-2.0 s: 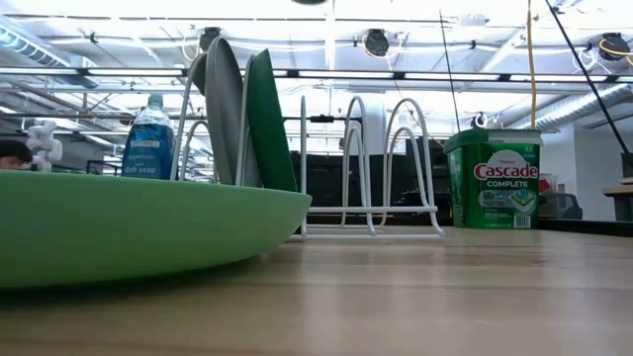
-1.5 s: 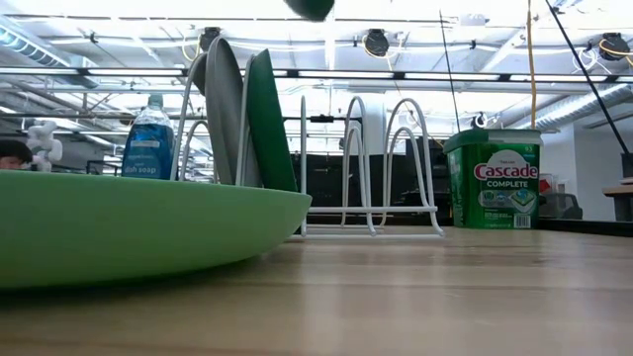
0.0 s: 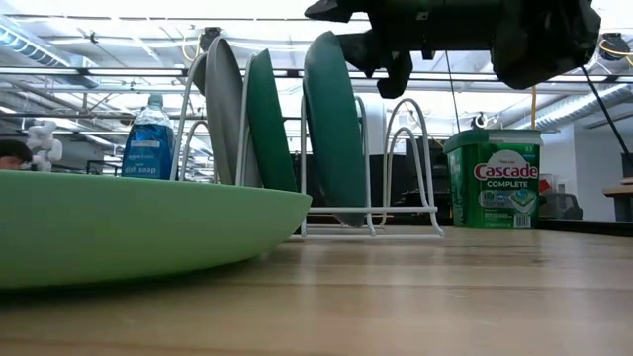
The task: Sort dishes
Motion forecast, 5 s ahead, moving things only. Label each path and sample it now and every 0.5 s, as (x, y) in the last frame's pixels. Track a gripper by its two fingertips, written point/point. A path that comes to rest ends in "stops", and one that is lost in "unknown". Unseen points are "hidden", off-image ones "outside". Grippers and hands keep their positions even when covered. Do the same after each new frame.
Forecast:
teal plate: (334, 129) (334, 136) (333, 143) stops
light green plate: (109, 225) (109, 225) (109, 225) (109, 225) (109, 225) (109, 225) (124, 206) (201, 58) (278, 2) (351, 6) (395, 30)
robot's right gripper: (304, 12)/(316, 40) (328, 20)/(346, 46) (331, 43)/(354, 60) outside (306, 3)/(284, 46) (62, 195)/(111, 182) (119, 275)/(121, 269) outside outside outside outside

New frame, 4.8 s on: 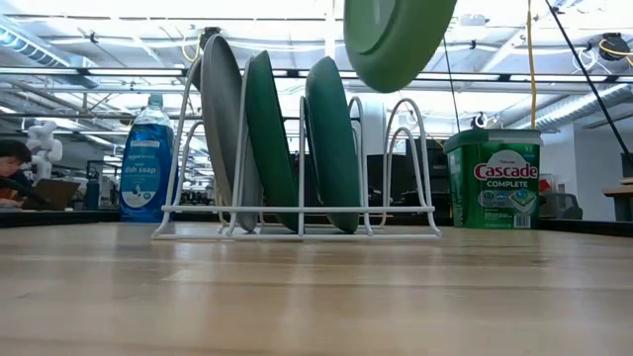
light green plate: (400, 12) (389, 58) (390, 129) (390, 143) stops
robot's left gripper: outside outside outside outside outside outside outside (128, 27)/(128, 27) (149, 25)/(149, 25) (258, 14)/(258, 14) outside
robot's right gripper: outside outside (367, 44)/(369, 48) (361, 54)/(371, 72) (374, 4)/(387, 35) outside outside (553, 3)/(553, 3) (529, 13)/(529, 13) (528, 25)/(528, 25) (527, 28)/(527, 28)

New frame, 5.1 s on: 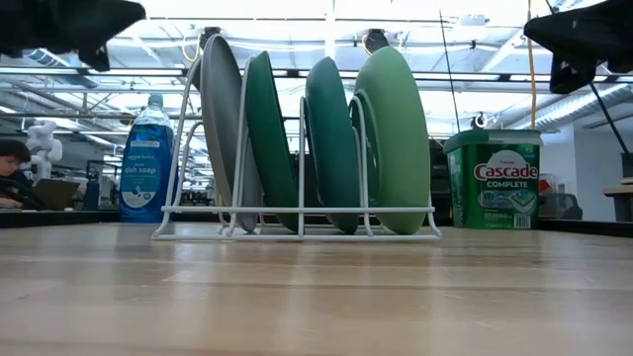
robot's left gripper: (137, 6)/(137, 6) (128, 25)/(128, 25) (122, 22)/(122, 22) (110, 34)/(110, 34) (116, 39)/(116, 39) (136, 49)/(136, 49) (150, 73)/(150, 73) (154, 76)/(154, 76) stops
robot's right gripper: (527, 28)/(527, 28) (529, 13)/(529, 13) (565, 18)/(565, 18) (610, 14)/(610, 14) (560, 23)/(560, 23) (538, 37)/(538, 37) (512, 77)/(512, 77) stops

